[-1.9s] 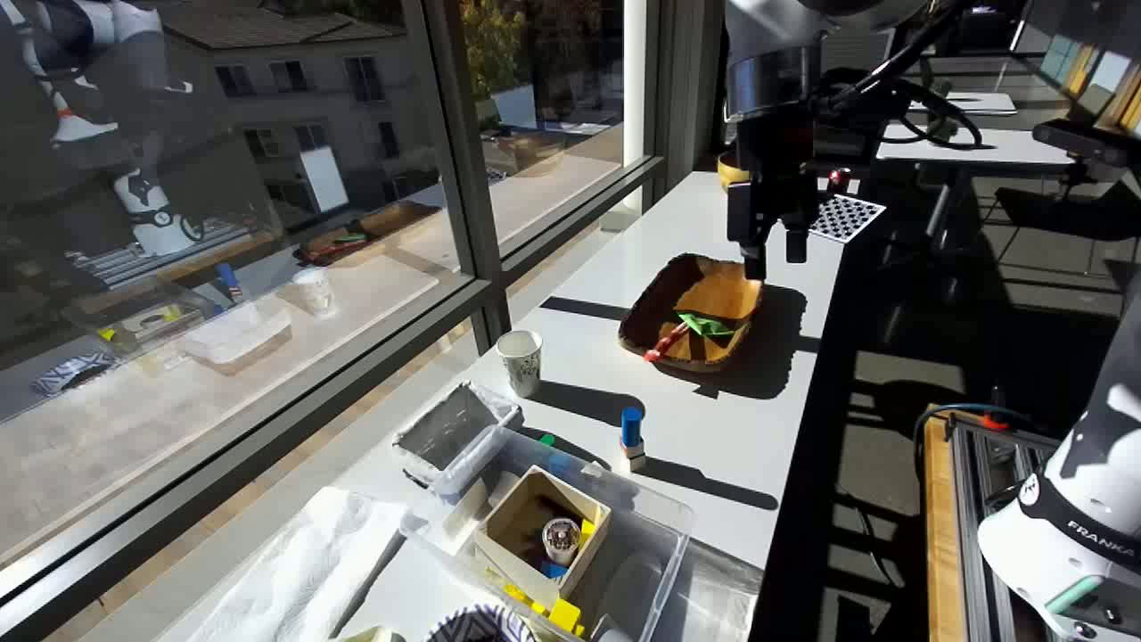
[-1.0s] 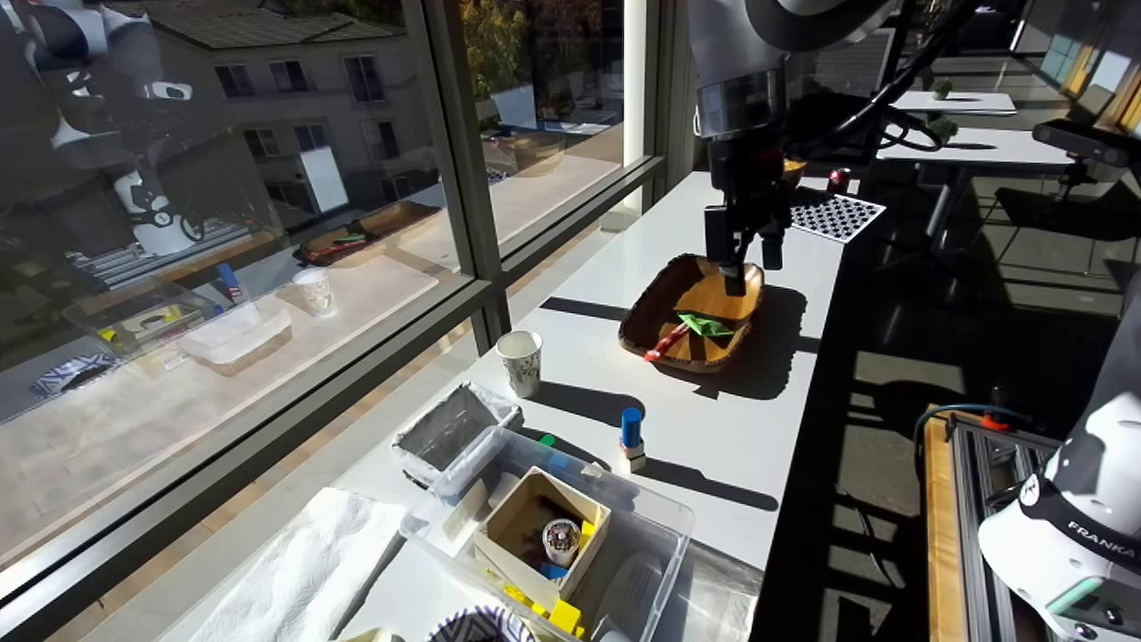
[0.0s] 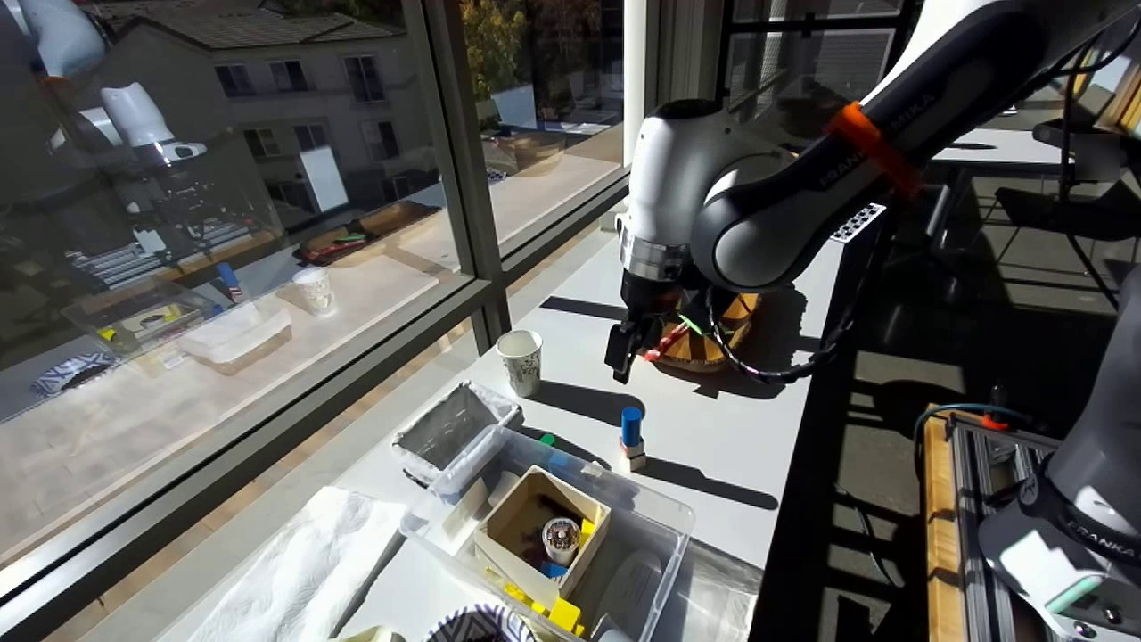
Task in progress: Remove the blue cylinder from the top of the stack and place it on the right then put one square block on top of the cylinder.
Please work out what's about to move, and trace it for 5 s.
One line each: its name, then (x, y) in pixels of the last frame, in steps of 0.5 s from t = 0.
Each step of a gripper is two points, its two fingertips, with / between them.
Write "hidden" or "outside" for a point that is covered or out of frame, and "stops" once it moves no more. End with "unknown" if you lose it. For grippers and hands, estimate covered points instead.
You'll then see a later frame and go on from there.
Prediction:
blue cylinder: (631, 426) (631, 426) (631, 426) (631, 426) (632, 430) (639, 423) (644, 391) (645, 369) (636, 388) (622, 396) (619, 399)
gripper: (651, 345)/(622, 378) (646, 377)/(619, 408) (641, 398)/(614, 427) (640, 408)/(616, 433) (637, 422)/(626, 432) (653, 413)/(640, 424) (672, 362)/(659, 374) (651, 358)/(639, 368) (645, 380)/(634, 391) (630, 386)/(619, 396) (629, 385)/(618, 395)

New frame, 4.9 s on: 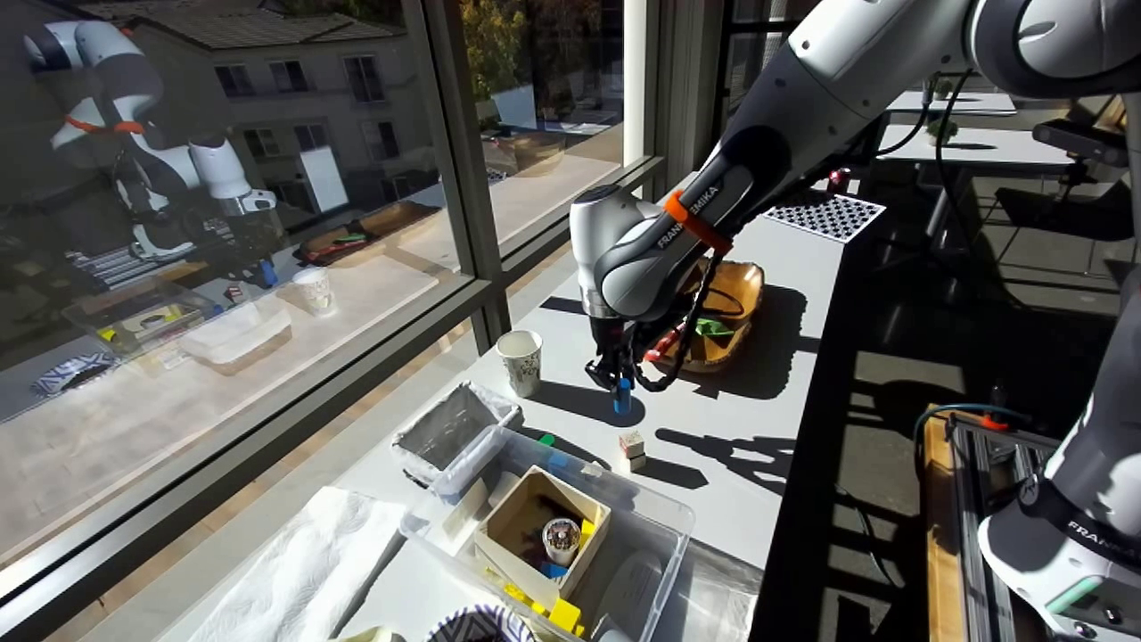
wooden cube with red markings: (631, 444) (631, 444) (631, 444) (631, 444) (631, 444) (631, 444) (631, 444) (631, 444) (633, 439) (643, 417) (638, 396)
gripper: (629, 385)/(619, 395) (623, 393)/(613, 403) (616, 389)/(600, 406) (617, 385)/(588, 412) (625, 404)/(586, 427) (651, 419)/(604, 438) (657, 424)/(613, 442) (641, 432)/(623, 439) (638, 425)/(621, 432) (650, 409)/(633, 419) (648, 374)/(633, 385)

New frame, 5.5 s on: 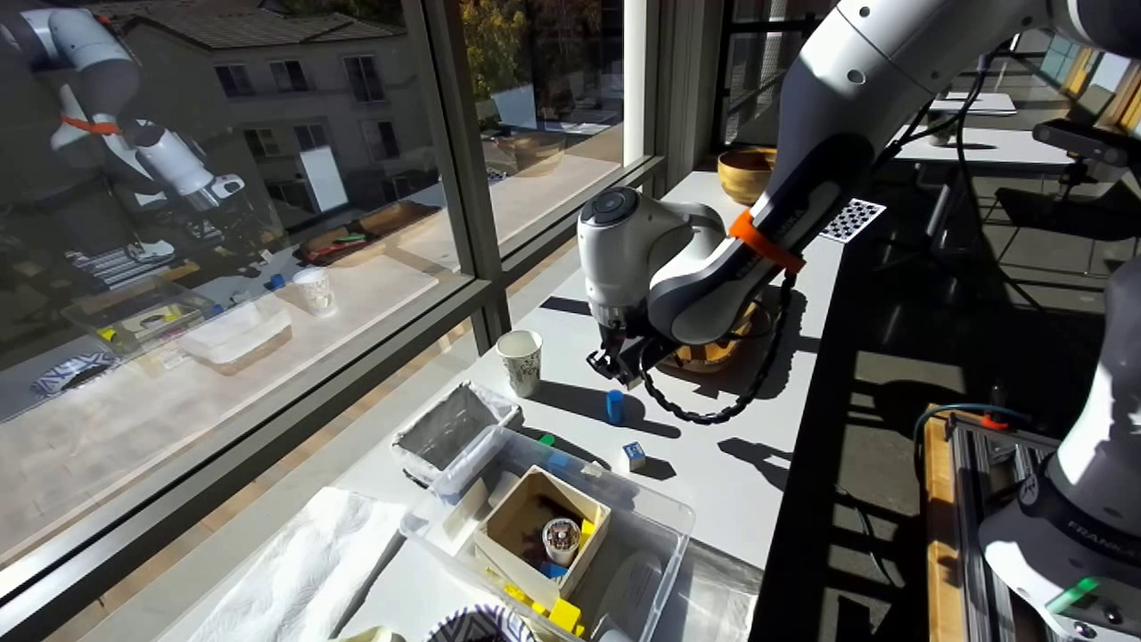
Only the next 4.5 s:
gripper: (637, 366)/(622, 377) (636, 365)/(622, 375) (635, 360)/(623, 372) (629, 362)/(618, 374) (622, 369)/(611, 380) (619, 375)/(609, 387) (619, 377)/(609, 389) (620, 371)/(603, 391) stops

